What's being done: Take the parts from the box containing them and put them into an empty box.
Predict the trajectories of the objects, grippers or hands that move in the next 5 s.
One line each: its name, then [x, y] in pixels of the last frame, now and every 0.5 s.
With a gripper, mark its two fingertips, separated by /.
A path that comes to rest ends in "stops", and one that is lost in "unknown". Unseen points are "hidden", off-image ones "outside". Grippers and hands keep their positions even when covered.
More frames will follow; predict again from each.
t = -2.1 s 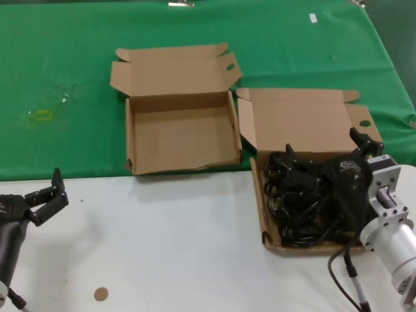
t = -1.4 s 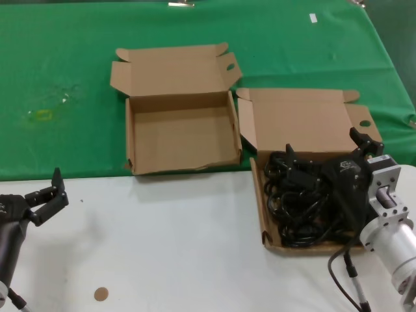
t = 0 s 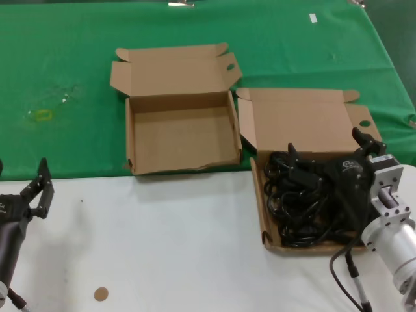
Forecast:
black bundled power cord: [321, 200] [321, 200] [321, 200] [321, 200] [321, 200] [321, 200] [321, 200] [323, 196] [319, 176] [285, 134] [226, 111]
robot's left gripper: outside/[48, 164] [15, 163]/[35, 161] [21, 162]/[29, 161] stops
robot's right gripper: [293, 148]/[355, 133] [290, 145]/[349, 117] [299, 172]/[334, 116] [328, 215]/[327, 148] [345, 228]/[326, 164] [337, 214]/[319, 161] [330, 209]/[317, 171] [327, 204]/[321, 184] [328, 190]/[325, 180] [287, 135]/[285, 125] [226, 116]/[223, 107]

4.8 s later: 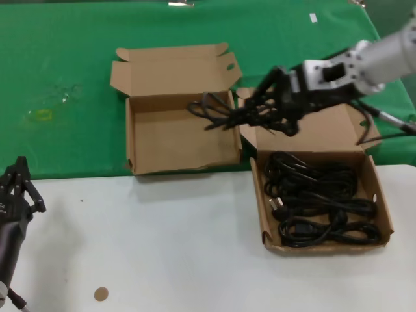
black bundled power cord: [241, 113] [195, 106] [183, 110] [186, 120] [186, 126] [186, 132] stops
robot's left gripper: [23, 161]/[27, 161] [23, 161]/[27, 161] [23, 161]/[27, 161] [23, 161]/[27, 161] [23, 161]/[27, 161] [21, 162]/[29, 161] [12, 163]/[37, 162] outside/[48, 164] outside/[56, 168] outside/[59, 169] outside/[59, 169]
robot's right gripper: [244, 120]/[241, 111] [195, 111]/[192, 101] [186, 116]/[184, 107] [188, 118]/[184, 104] [189, 119]/[181, 85] [188, 128]/[179, 77] [178, 138]/[186, 79] [185, 140]/[212, 86] [212, 141]/[255, 99] [256, 145]/[311, 118] [290, 148]/[352, 132]

